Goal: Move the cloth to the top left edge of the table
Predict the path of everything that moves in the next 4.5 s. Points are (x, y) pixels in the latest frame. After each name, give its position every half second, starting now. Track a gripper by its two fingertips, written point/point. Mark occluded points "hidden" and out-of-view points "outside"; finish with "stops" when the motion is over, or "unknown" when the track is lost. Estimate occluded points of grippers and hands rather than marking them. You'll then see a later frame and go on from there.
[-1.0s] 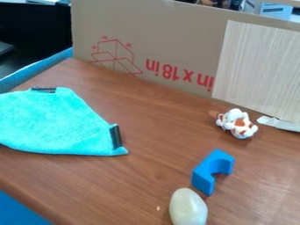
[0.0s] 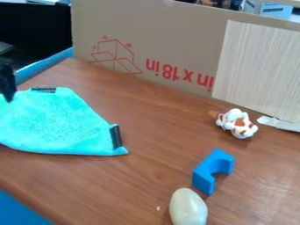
turquoise cloth: (44, 123) (44, 123) (44, 123) (45, 123) (47, 122) (65, 120) (87, 118) (91, 117) (89, 119) (86, 121)
black robot gripper: (0, 106)/(9, 101) (2, 129)/(31, 126) (9, 134)/(40, 131) (23, 137)/(56, 136) (30, 138)/(63, 137) (58, 135)/(91, 132) (92, 124)/(124, 119) (90, 111)/(122, 106) (76, 104)/(108, 98) (62, 97)/(95, 90)

